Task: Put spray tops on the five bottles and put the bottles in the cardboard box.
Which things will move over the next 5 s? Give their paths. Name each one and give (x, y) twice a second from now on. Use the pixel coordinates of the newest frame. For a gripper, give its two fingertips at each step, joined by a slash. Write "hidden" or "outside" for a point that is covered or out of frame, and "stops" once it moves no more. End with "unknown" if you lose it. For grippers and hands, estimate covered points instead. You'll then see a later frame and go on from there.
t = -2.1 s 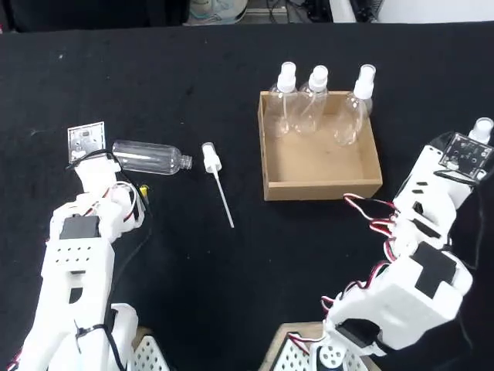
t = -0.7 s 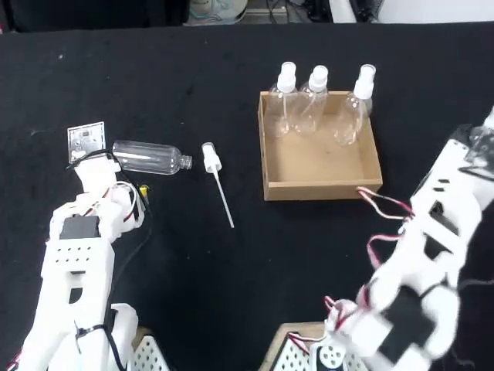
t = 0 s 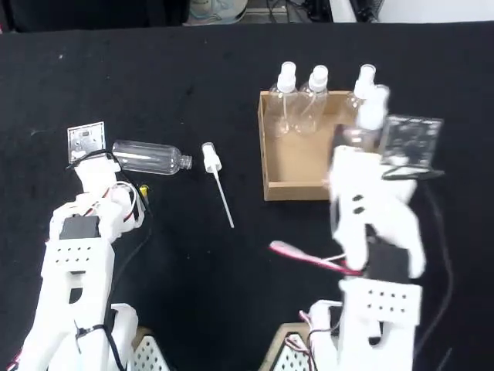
clear plastic bottle: (358, 148) (300, 148) (295, 149) (291, 151) (287, 150) (285, 149) (285, 150) (302, 154) (307, 158) stops
white spray top with tube: (367, 125) (306, 125) (300, 128) (294, 132) (289, 131) (283, 130) (279, 130) (267, 125) (262, 123) stops
right gripper: (340, 125)/(381, 130) (282, 119)/(322, 116) (278, 126)/(316, 122) (274, 133)/(310, 128) (270, 133)/(306, 128) (263, 135)/(303, 127) (259, 138)/(304, 128) (261, 141)/(314, 131) (276, 152)/(322, 138) (288, 162)/(322, 140) (291, 162)/(321, 136)

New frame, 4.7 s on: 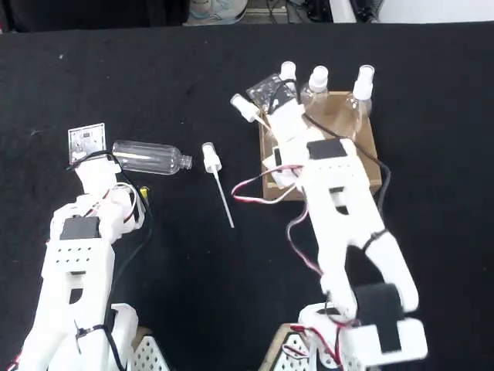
clear plastic bottle: (306, 158) (306, 158) (299, 160) (299, 156) (299, 156) (296, 145) (269, 145) (244, 175) (236, 197) (227, 219) (221, 228)
white spray top with tube: (262, 123) (262, 123) (262, 122) (261, 121) (260, 122) (255, 117) (242, 126) stops
left gripper: (104, 193)/(117, 193) (104, 193)/(117, 193) (104, 193)/(117, 193) (104, 193)/(117, 193) (104, 193)/(117, 193) (104, 193)/(117, 193) (104, 193)/(117, 193) (102, 194)/(114, 193) (91, 197)/(102, 194) (79, 201)/(90, 196) (79, 201)/(90, 196)
right gripper: (289, 165)/(320, 139) (292, 161)/(322, 134) (288, 165)/(318, 139) (287, 164)/(314, 139) (287, 163)/(308, 140) (286, 156)/(307, 133) (264, 161)/(286, 137) (231, 184)/(259, 164) (222, 206)/(250, 186) (214, 228)/(241, 207) (213, 233)/(245, 203)

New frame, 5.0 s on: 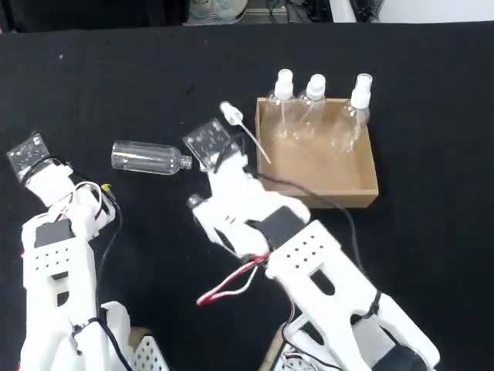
clear plastic bottle: (221, 228) (202, 256) (207, 250) stops
white spray top with tube: (242, 128) hidden hidden hidden hidden hidden hidden hidden (205, 138) stops
right gripper: (213, 233)/(245, 203) (209, 151)/(239, 128) (219, 135)/(241, 118) (221, 134)/(241, 118) (229, 129)/(245, 116) (230, 130)/(241, 120) (230, 136)/(239, 128) (232, 143)/(242, 136) (235, 149)/(245, 144) (231, 155)/(242, 150) (235, 155)/(245, 149)

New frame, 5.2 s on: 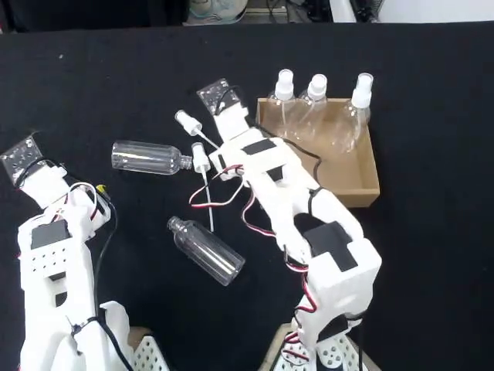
white spray top with tube: (205, 138) (205, 138) (205, 138) (204, 139) (203, 140) (203, 140) (203, 140) (199, 142) (198, 145) (206, 146) (237, 200)
right gripper: (240, 153)/(250, 148) (244, 162)/(254, 157) (237, 166)/(247, 160) (238, 164)/(248, 159) (234, 162)/(246, 156) (207, 147)/(225, 140) (190, 138)/(213, 130) (190, 141)/(207, 133) (193, 143)/(201, 138) (201, 145)/(208, 139) (231, 198)/(238, 192)

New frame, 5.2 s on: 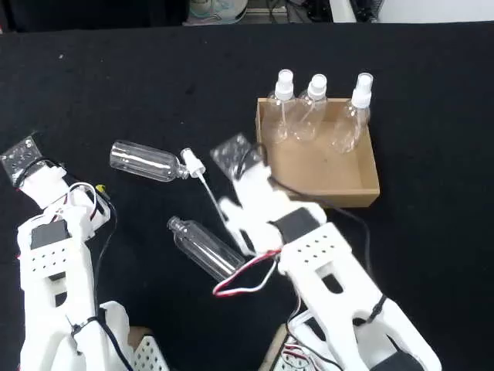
clear plastic bottle: (207, 250) (207, 250) hidden hidden hidden hidden (231, 236) (340, 180) (453, 155) (459, 153) (462, 157)
white spray top with tube: (252, 230) (266, 250) (268, 252) (271, 254) (272, 254) hidden hidden (272, 254) stops
left gripper: (76, 202)/(86, 197) (76, 202)/(86, 197) (65, 208)/(74, 202) (55, 214)/(63, 206) (52, 215)/(60, 207) (52, 215)/(60, 207) (52, 215)/(60, 207) (54, 214)/(62, 206) stops
right gripper: (245, 228)/(252, 222) (257, 249)/(266, 240) (228, 253)/(245, 234) (199, 257)/(224, 228) (194, 259)/(218, 233) (204, 253)/(227, 229) (216, 245)/(240, 222) (320, 164)/(359, 160) (440, 139)/(475, 155) (448, 138)/(480, 155) (454, 141)/(484, 160)

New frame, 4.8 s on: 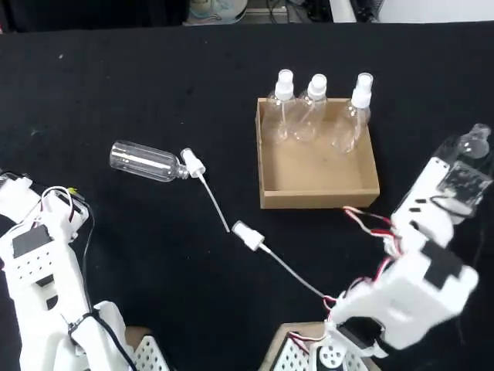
clear plastic bottle: (462, 152) (462, 165) (462, 178) (457, 180) (452, 181) (451, 179) (453, 181) (451, 186) (446, 189) (452, 189) (456, 186)
right gripper: (453, 137)/(484, 155) (454, 147)/(483, 169) (455, 157)/(482, 184) (450, 160)/(478, 186) (445, 162)/(473, 188) (444, 160)/(472, 186) (445, 163)/(474, 189) (442, 168)/(474, 195) (438, 170)/(473, 197) (427, 183)/(475, 217) (428, 185)/(479, 220)

